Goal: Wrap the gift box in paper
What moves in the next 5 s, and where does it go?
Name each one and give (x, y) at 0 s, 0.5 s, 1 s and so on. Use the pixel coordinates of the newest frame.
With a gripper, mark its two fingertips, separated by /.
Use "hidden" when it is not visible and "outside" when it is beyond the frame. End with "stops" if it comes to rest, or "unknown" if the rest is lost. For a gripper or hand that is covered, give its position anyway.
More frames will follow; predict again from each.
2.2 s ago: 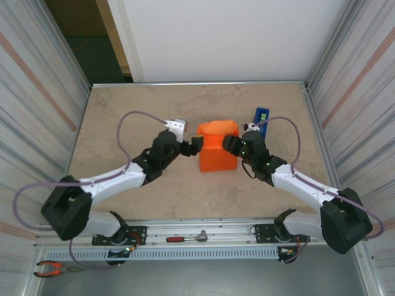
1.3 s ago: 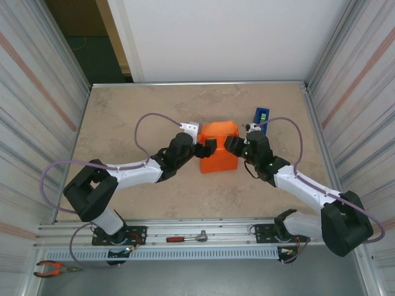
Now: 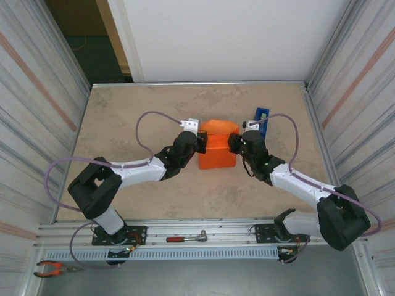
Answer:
gift box in orange wrapping paper: (217, 144) (217, 141) (214, 144) (214, 144) (214, 144) (214, 145) (214, 144) (214, 142) (215, 138) stops
robot's left gripper: (200, 131)/(205, 132) (203, 126)/(203, 126) (199, 129)/(208, 131) (195, 128)/(209, 131) (192, 134)/(207, 136) (192, 135)/(206, 137) (193, 135)/(206, 137) (197, 132)/(201, 133) (198, 129)/(199, 129) (199, 123)/(199, 123) (198, 123)/(199, 123)
robot's right gripper: (232, 135)/(235, 136) (232, 130)/(234, 130) (231, 136)/(232, 136) (231, 137)/(232, 137) (225, 138)/(244, 142) (227, 137)/(247, 141) (224, 137)/(238, 138) (226, 135)/(232, 135) (226, 127)/(230, 128) (228, 123)/(231, 123) (229, 125)/(231, 125)

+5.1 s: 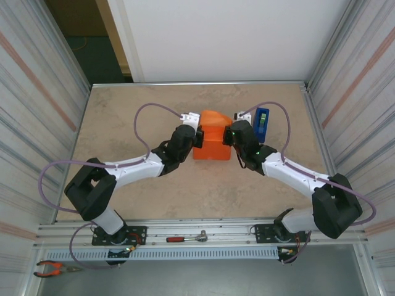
robot's left gripper: (198, 125)/(198, 125) (189, 127)/(196, 128) (185, 125)/(197, 128) (191, 127)/(203, 130) stops
robot's right gripper: (228, 128)/(230, 128) (226, 132)/(227, 132) (226, 132)/(227, 132) (226, 132)/(226, 132) (219, 135)/(233, 136) (224, 133)/(239, 135) (224, 132)/(233, 133) (221, 125)/(228, 126) (223, 123)/(223, 123) (218, 129)/(238, 131) (219, 134)/(236, 137)

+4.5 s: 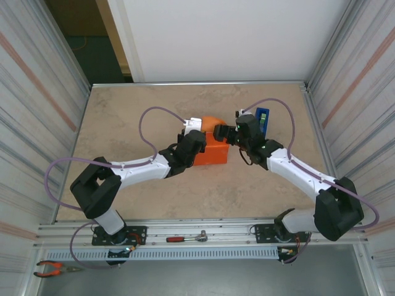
robot's left gripper: (191, 130)/(200, 132) (191, 130)/(200, 132) (177, 135)/(192, 137) (186, 134)/(196, 135) (192, 132)/(195, 133) (193, 128)/(194, 128) (193, 119)/(198, 120) (198, 116)/(198, 116) (183, 119)/(195, 122) (190, 125)/(203, 128) (192, 128)/(206, 131)
robot's right gripper: (218, 129)/(238, 131) (219, 134)/(237, 137) (219, 134)/(237, 139) (219, 134)/(236, 139) (219, 134)/(236, 138) (219, 133)/(236, 138) (219, 133)/(236, 139) (219, 134)/(236, 139) (219, 134)/(236, 139) (219, 133)/(235, 138) (221, 132)/(239, 136)

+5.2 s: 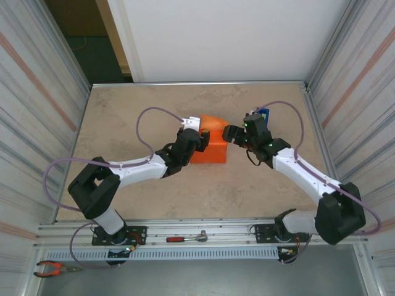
robot's left gripper: (191, 129)/(205, 131) (191, 128)/(205, 131) (191, 128)/(205, 131) (191, 128)/(205, 130) (192, 128)/(205, 130) (192, 128)/(205, 130) (191, 129)/(204, 131) (186, 121)/(200, 122) (178, 117)/(188, 117) (179, 124)/(180, 124) (184, 128)/(185, 128)
robot's right gripper: (228, 131)/(246, 136) (241, 130)/(253, 137) (235, 135)/(235, 135) (228, 131)/(228, 131) (227, 128)/(227, 128) (221, 130)/(221, 130) (219, 132)/(219, 132) (216, 133)/(216, 133) stops

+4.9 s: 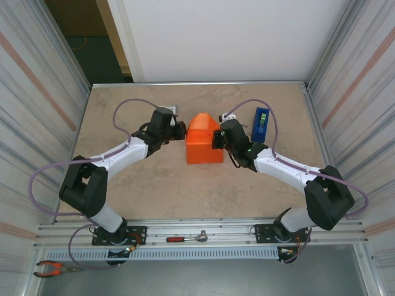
robot's left gripper: (185, 128)/(185, 128) (188, 127)/(189, 127) (195, 131)/(196, 131) (198, 133)/(203, 134) stops
robot's right gripper: (216, 133)/(216, 133) (216, 133)/(216, 133) (216, 133)/(216, 133) (216, 133)/(216, 133) (216, 134)/(216, 134) (216, 133)/(216, 133) (216, 133)/(216, 133) (229, 136)/(229, 136) (227, 141)/(227, 141) (221, 151)/(221, 151) (229, 134)/(229, 134)

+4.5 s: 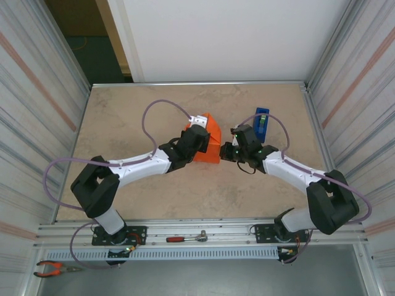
robot's right gripper: (221, 151)/(221, 151) (229, 134)/(229, 134) (218, 135)/(218, 135) (218, 135)/(218, 135) (218, 135)/(218, 135) (215, 135)/(215, 135) (214, 135)/(214, 135) (214, 135)/(214, 135) (218, 134)/(218, 134) (231, 118)/(231, 118) (211, 118)/(211, 118)

